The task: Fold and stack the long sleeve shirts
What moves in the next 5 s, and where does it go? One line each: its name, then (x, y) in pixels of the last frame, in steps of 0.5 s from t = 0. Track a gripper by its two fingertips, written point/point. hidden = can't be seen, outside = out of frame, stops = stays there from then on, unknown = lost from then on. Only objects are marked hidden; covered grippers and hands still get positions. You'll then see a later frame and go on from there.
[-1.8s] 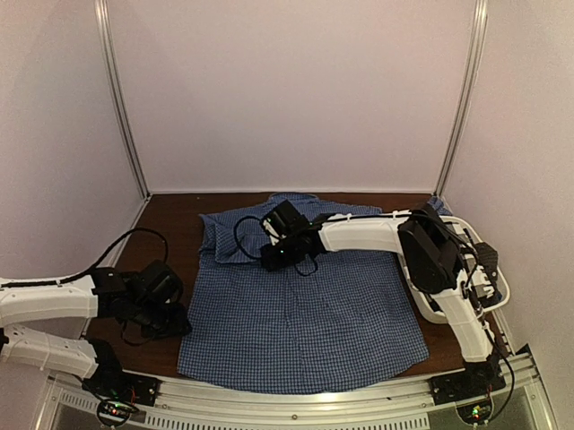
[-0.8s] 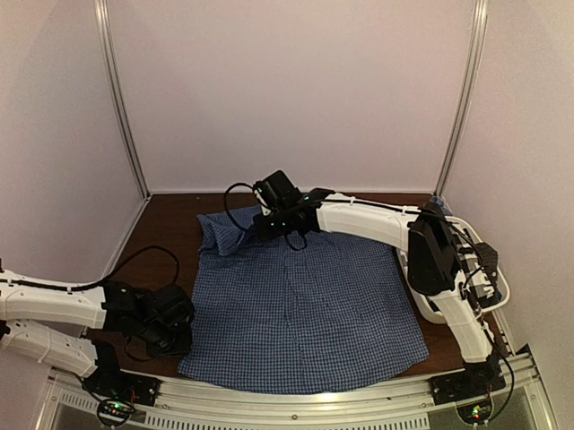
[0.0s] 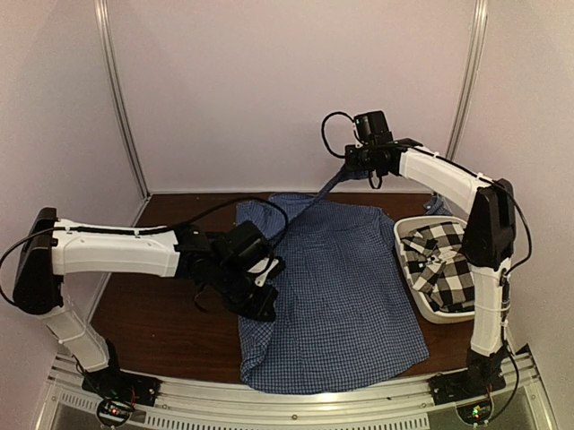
robot's left gripper: (273, 319)/(274, 319) (291, 335)/(291, 335) (293, 340)/(293, 340) (295, 344)/(297, 345) (291, 334)/(304, 338) (256, 270)/(268, 267) (247, 268)/(259, 265) (248, 269)/(260, 265) (253, 273)/(265, 270) (250, 307)/(262, 306) (254, 315)/(264, 315)
robot's right gripper: (357, 158)/(357, 158) (374, 167)/(374, 167) (388, 167)/(388, 167) (392, 170)/(392, 170) (385, 176)/(385, 176) (336, 207)/(336, 206) (300, 270)/(300, 270) (298, 303)/(300, 300) (298, 303)/(313, 286) (288, 319)/(303, 304) (284, 329)/(298, 314)

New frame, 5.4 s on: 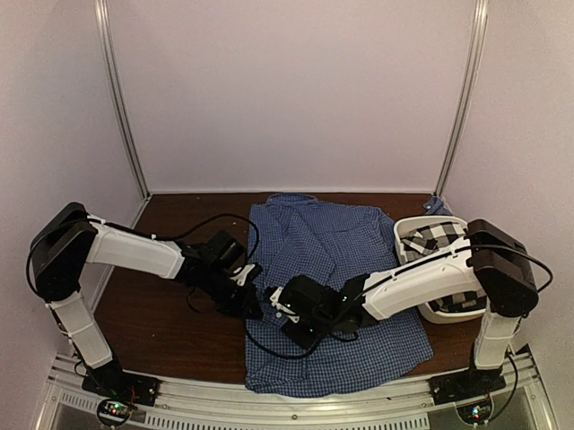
blue checked long sleeve shirt: (329, 297) (329, 297) (329, 297) (329, 297) (329, 297) (329, 297) (329, 297) (329, 297) (311, 290) (287, 281) (282, 279)
robot's left gripper: (259, 317)/(262, 317) (262, 319)/(263, 319) (265, 316)/(265, 316) (257, 333)/(257, 333) (257, 337)/(257, 337) (239, 312)/(252, 310) (241, 261)/(252, 258) (250, 263)/(253, 262) (233, 255)/(233, 255) (211, 240)/(213, 239) (207, 215)/(219, 213)
robot's right gripper: (285, 334)/(297, 320) (294, 324)/(297, 321) (292, 325)/(292, 325) (291, 340)/(291, 340) (293, 342)/(293, 342) (289, 332)/(301, 318) (305, 266)/(321, 260) (316, 249)/(331, 246) (319, 243)/(334, 241) (320, 241)/(334, 240) (342, 232)/(357, 232)

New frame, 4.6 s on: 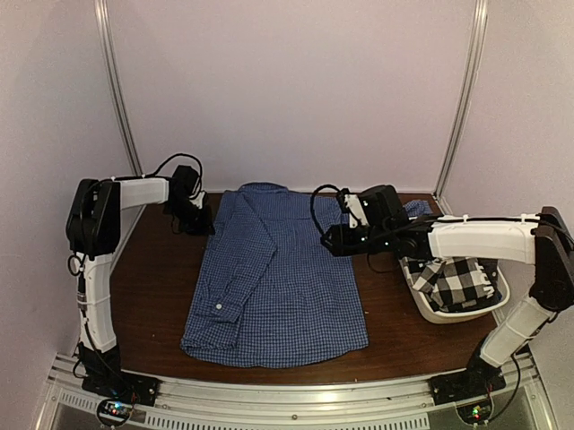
robot's left gripper: (208, 234)/(214, 233) (219, 217)/(231, 215) (232, 276)/(244, 275) (228, 288)/(239, 287) (223, 291)/(234, 290) (219, 293)/(230, 292) (218, 291)/(230, 290) (224, 276)/(236, 274) stops
robot's right gripper: (322, 240)/(337, 239) (345, 228)/(360, 229) (344, 230)/(359, 231) (387, 192)/(404, 196) (405, 199)/(424, 204) (408, 204)/(421, 208) (392, 193)/(392, 193) (319, 228)/(319, 228) (318, 240)/(329, 236) (315, 229)/(335, 222) (301, 228)/(321, 220)

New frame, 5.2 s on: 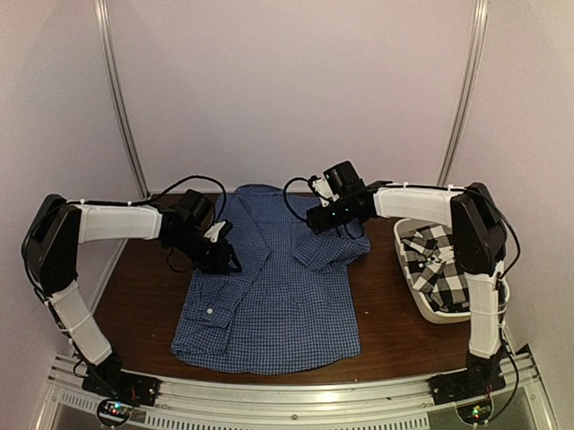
robot's left gripper: (230, 273)/(241, 271) (235, 270)/(246, 268) (240, 270)/(251, 267) (244, 262)/(254, 259) (245, 268)/(256, 264) (267, 274)/(278, 271) (294, 277)/(308, 276) (307, 273)/(318, 274) (313, 269)/(313, 269) (294, 237)/(294, 237) (264, 215)/(264, 215)
robot's right gripper: (308, 224)/(327, 217) (313, 237)/(326, 231) (320, 233)/(320, 233) (325, 180)/(325, 180) (315, 249)/(315, 249) (324, 255)/(324, 255) (331, 265)/(331, 265) (324, 255)/(324, 255) (311, 239)/(322, 237) (337, 217)/(362, 217) (355, 267)/(373, 267)

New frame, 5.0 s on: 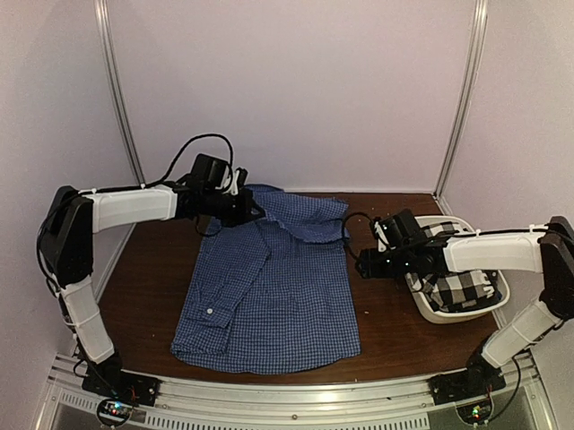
blue checked long sleeve shirt: (273, 283) (273, 282) (271, 281) (275, 282) (270, 281) (261, 280) (253, 278) (251, 276) (251, 278) (252, 283) (253, 286)
robot's left gripper: (264, 215)/(264, 215) (263, 201)/(263, 201) (260, 179)/(260, 179) (257, 161)/(257, 161) (249, 150)/(249, 149) (211, 148)/(211, 148) (206, 142)/(206, 142) (206, 131)/(206, 131) (207, 147)/(207, 146) (212, 180)/(213, 180) (250, 210)/(250, 210)
robot's right gripper: (355, 267)/(373, 267) (347, 324)/(362, 321) (351, 344)/(355, 343) (371, 341)/(371, 341) (338, 334)/(338, 333) (292, 345)/(293, 345) (271, 341)/(272, 341) (260, 342)/(261, 341) (255, 342)/(260, 340) (270, 276)/(288, 274) (306, 221)/(323, 223)

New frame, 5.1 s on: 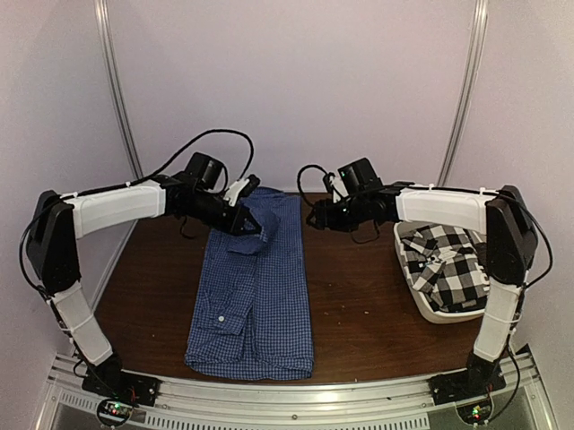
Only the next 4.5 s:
robot's left gripper: (259, 231)/(259, 231) (264, 270)/(266, 271) (259, 283)/(273, 293) (239, 280)/(255, 281) (240, 274)/(254, 273) stops
robot's right gripper: (307, 222)/(324, 224) (311, 237)/(328, 238) (314, 251)/(332, 251) (299, 281)/(313, 277) (302, 297)/(312, 294) (302, 302)/(309, 300) (303, 307)/(303, 307) (301, 318)/(301, 318) (298, 324)/(305, 321) (299, 320)/(309, 317)

